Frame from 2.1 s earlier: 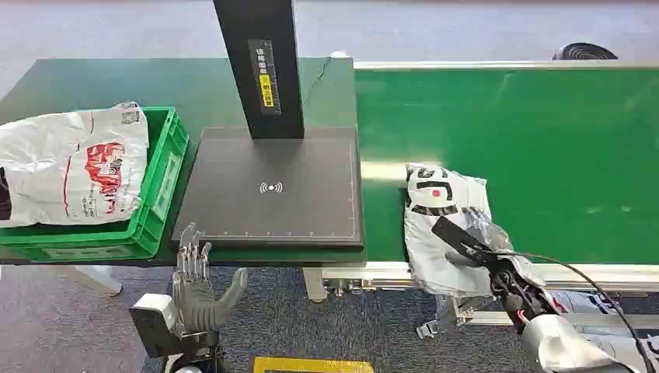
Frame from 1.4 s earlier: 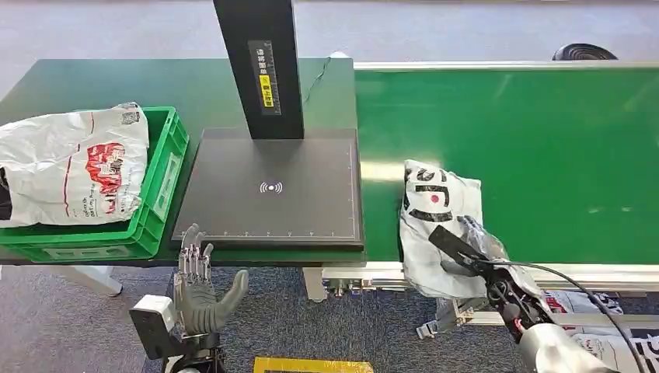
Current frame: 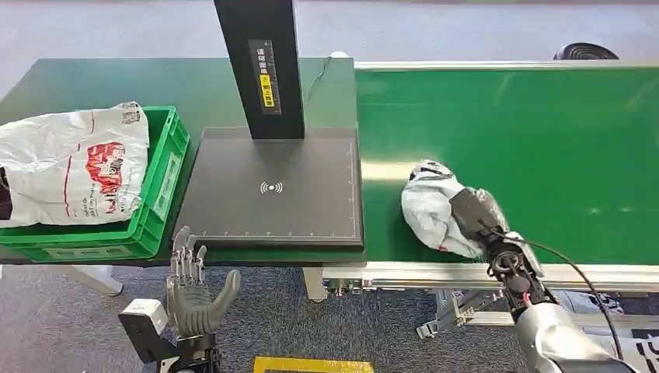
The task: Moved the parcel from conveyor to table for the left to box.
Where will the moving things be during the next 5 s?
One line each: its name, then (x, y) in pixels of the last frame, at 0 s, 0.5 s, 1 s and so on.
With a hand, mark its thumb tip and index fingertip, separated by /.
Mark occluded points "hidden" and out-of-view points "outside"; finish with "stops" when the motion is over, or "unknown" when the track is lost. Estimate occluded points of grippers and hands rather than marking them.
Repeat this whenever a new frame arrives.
white parcel with black lettering: (442, 208) (448, 174) (455, 139) (395, 143) (336, 148) (305, 163) (298, 182) (307, 190) (312, 205) stops
left robot hand: (235, 271)/(186, 228) (241, 267)/(195, 222) (247, 263)/(203, 216) (251, 261)/(207, 216) (255, 259)/(211, 216) (256, 256)/(213, 213) (255, 253)/(212, 210) (254, 253)/(210, 210) (254, 251)/(210, 210) (256, 251)/(210, 207) (255, 251)/(207, 205)
right robot hand: (454, 213)/(468, 191) (467, 174)/(478, 151) (480, 134)/(487, 112) (416, 136)/(424, 114) (352, 138)/(360, 115) (317, 151)/(326, 127) (303, 168)/(315, 141) (300, 174)/(315, 133) (298, 180)/(315, 121) (304, 168)/(328, 105) (343, 159)/(387, 92)

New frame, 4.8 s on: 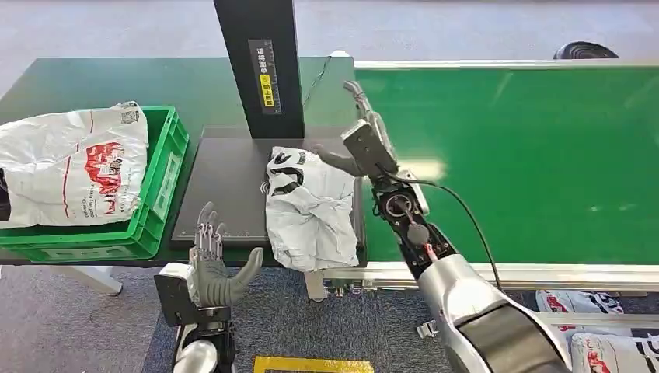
white parcel with black lettering: (311, 208) (311, 208) (311, 208) (311, 208) (311, 208) (311, 208) (311, 208) (311, 208) (310, 209) (306, 209) (298, 203)
left robot hand: (258, 249)/(211, 203) (249, 254)/(201, 209) (249, 256)/(199, 211) (253, 246)/(205, 192) (262, 223)/(228, 159) (272, 211)/(260, 151) (283, 199)/(292, 142) (288, 203)/(306, 149) (283, 223)/(297, 170) (273, 223)/(287, 177) (259, 214)/(272, 177)
right robot hand: (313, 149)/(348, 82) (389, 174)/(445, 107) (387, 223)/(443, 156) (372, 256)/(424, 189) (370, 256)/(421, 185) (372, 251)/(425, 177) (375, 246)/(428, 169) (376, 241)/(430, 163) (373, 238)/(425, 163) stops

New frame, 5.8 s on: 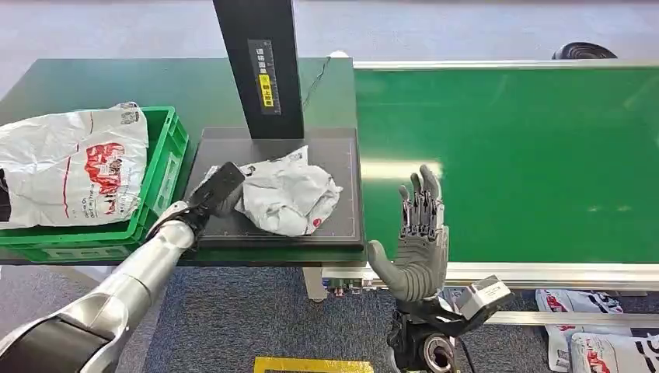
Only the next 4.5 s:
white parcel with black lettering: (286, 193) (278, 156) (273, 107) (231, 131) (190, 154) (139, 166) (75, 160) (41, 160) (54, 168) (67, 176)
left robot hand: (236, 200)/(249, 177) (226, 147)/(239, 134) (212, 91)/(223, 82) (169, 113)/(180, 101) (125, 136)/(136, 120) (82, 151)/(93, 133) (38, 157)/(49, 140) (15, 162)/(24, 144) (21, 169)/(29, 147) (27, 175)/(33, 150)
right robot hand: (373, 243)/(424, 166) (376, 240)/(429, 166) (380, 243)/(435, 169) (380, 249)/(435, 177) (380, 256)/(435, 186) (379, 261)/(434, 192) (378, 265)/(431, 196) (378, 269)/(430, 200) (379, 272)/(431, 203) (381, 275)/(432, 206)

